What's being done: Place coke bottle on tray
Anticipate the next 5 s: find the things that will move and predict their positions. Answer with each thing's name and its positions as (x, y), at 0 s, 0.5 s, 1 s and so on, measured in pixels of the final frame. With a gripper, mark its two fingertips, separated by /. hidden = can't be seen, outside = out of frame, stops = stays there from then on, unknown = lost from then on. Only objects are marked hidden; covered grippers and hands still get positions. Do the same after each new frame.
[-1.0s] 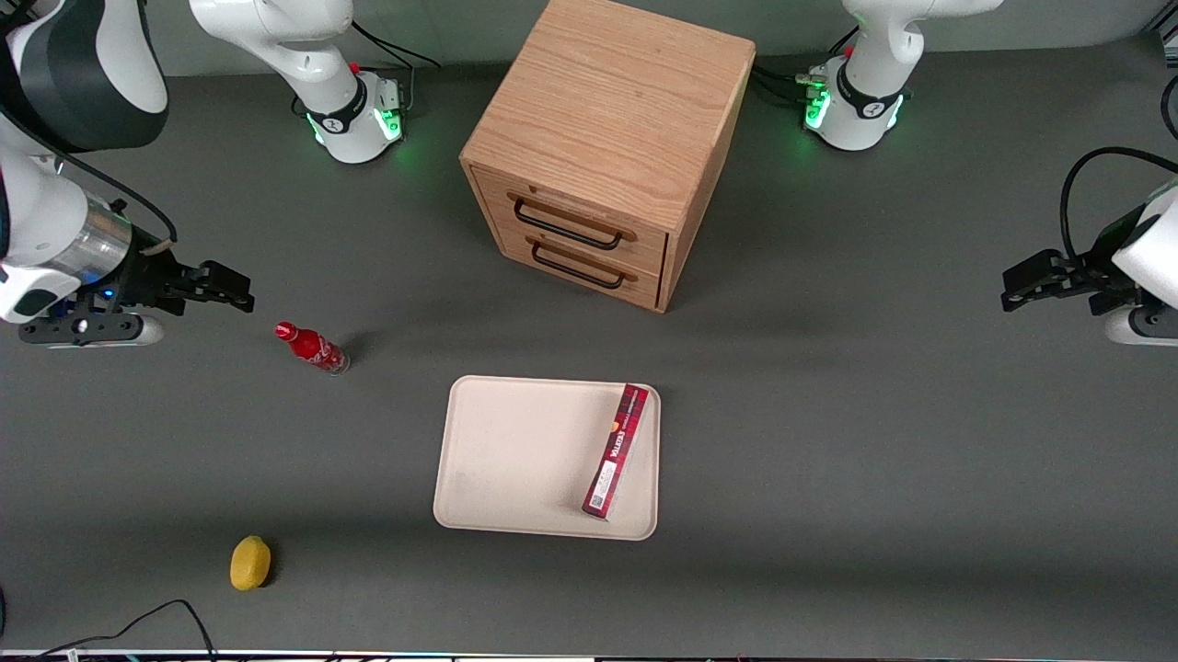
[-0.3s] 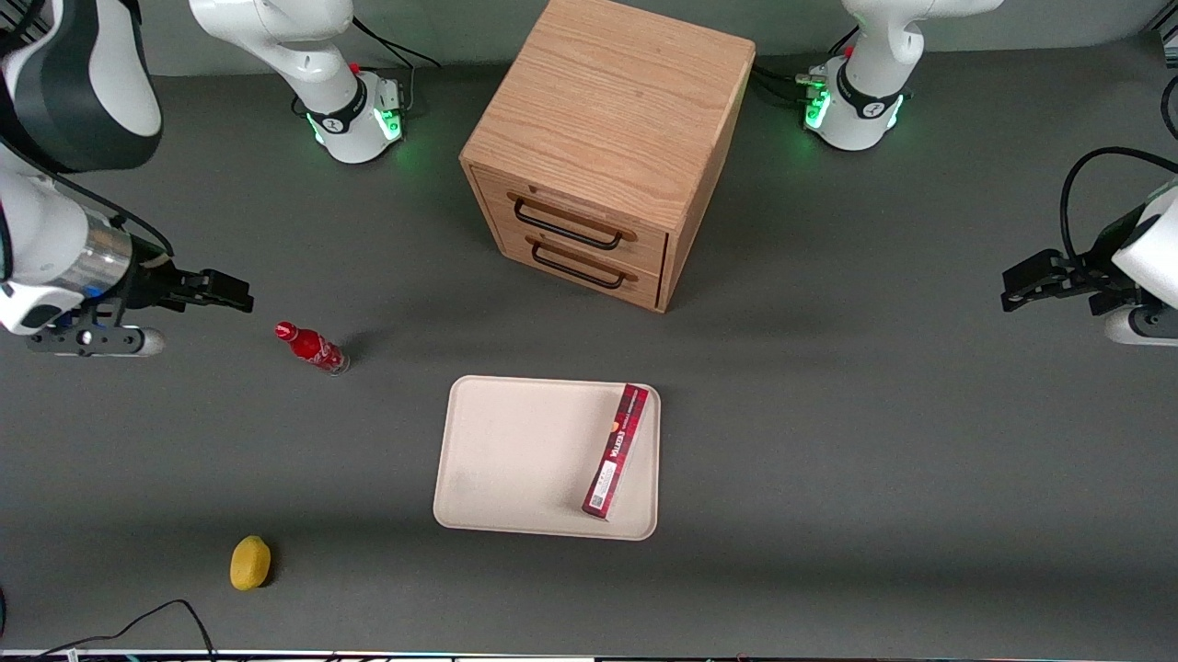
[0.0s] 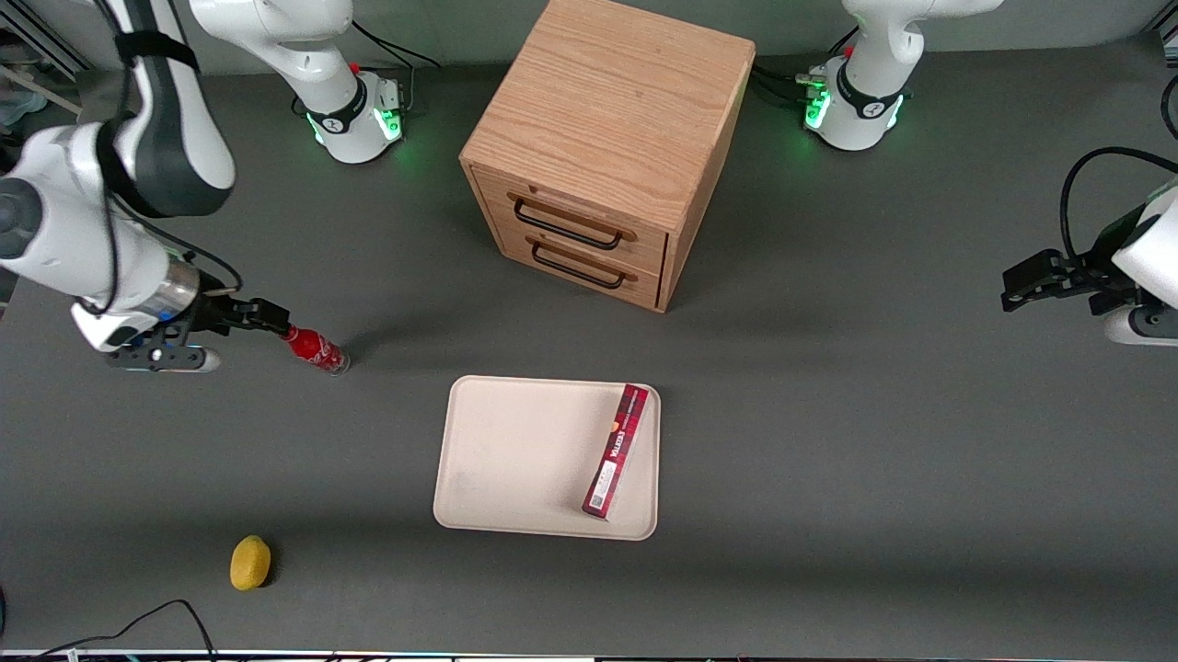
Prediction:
red coke bottle: (315, 348) (315, 348) (315, 348) (311, 343) (277, 318) (225, 299) (293, 366) (400, 453) (446, 474) stops
gripper: (229, 329)/(284, 330) (257, 331)/(308, 331) (269, 333)/(311, 333) (280, 334)/(297, 334) (241, 303)/(259, 303) (140, 265)/(163, 265) (262, 365)/(284, 368) (369, 450)/(388, 454) (419, 465)/(438, 468) (421, 464)/(449, 469) (364, 435)/(420, 448)

